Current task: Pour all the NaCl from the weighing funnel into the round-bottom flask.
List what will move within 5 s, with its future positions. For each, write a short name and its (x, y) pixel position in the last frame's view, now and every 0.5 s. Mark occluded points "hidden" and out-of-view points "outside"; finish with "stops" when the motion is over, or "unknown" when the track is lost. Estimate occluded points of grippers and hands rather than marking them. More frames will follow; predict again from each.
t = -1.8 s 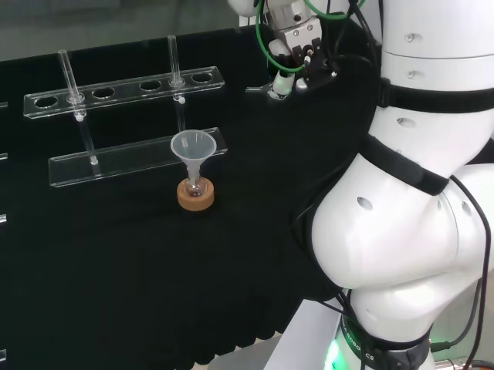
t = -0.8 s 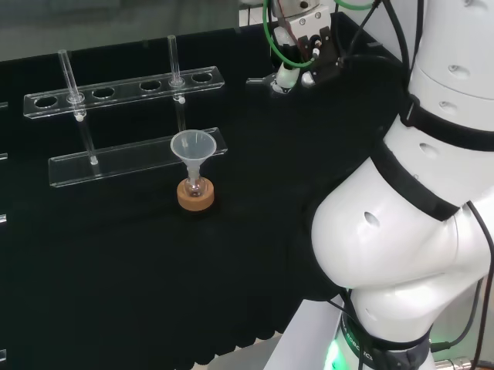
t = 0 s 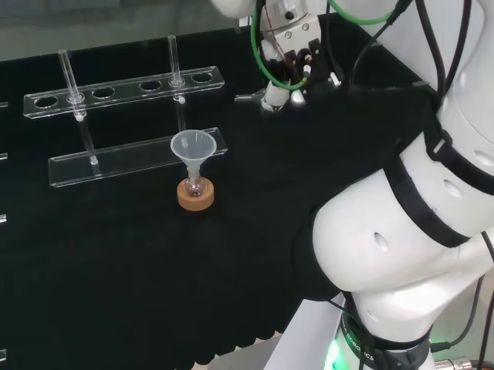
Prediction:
glass weighing funnel: (261, 99) (245, 116) (235, 124) (228, 130) (227, 132) (225, 132) (224, 131) (223, 131) (223, 132) (218, 126) (213, 116)
robot's hand: (276, 111) (262, 129) (252, 137) (244, 142) (245, 142) (244, 139) (245, 136) (244, 136) (243, 135) (240, 135) (230, 114)

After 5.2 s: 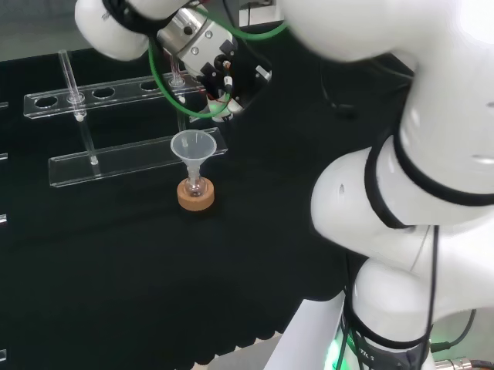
glass weighing funnel: (212, 112) (213, 119) (213, 126) (214, 133) hidden hidden hidden hidden hidden hidden hidden
robot's hand: (232, 113) (250, 126) (237, 128) (235, 128) (236, 124) (235, 121) (233, 119) (230, 115) (228, 112) (226, 111) (222, 110)

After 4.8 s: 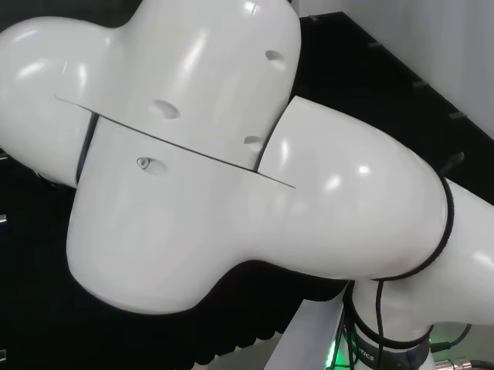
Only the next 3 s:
robot's hand: (223, 110) (219, 108) (217, 106) (218, 109) (222, 109) (230, 107) (234, 104)

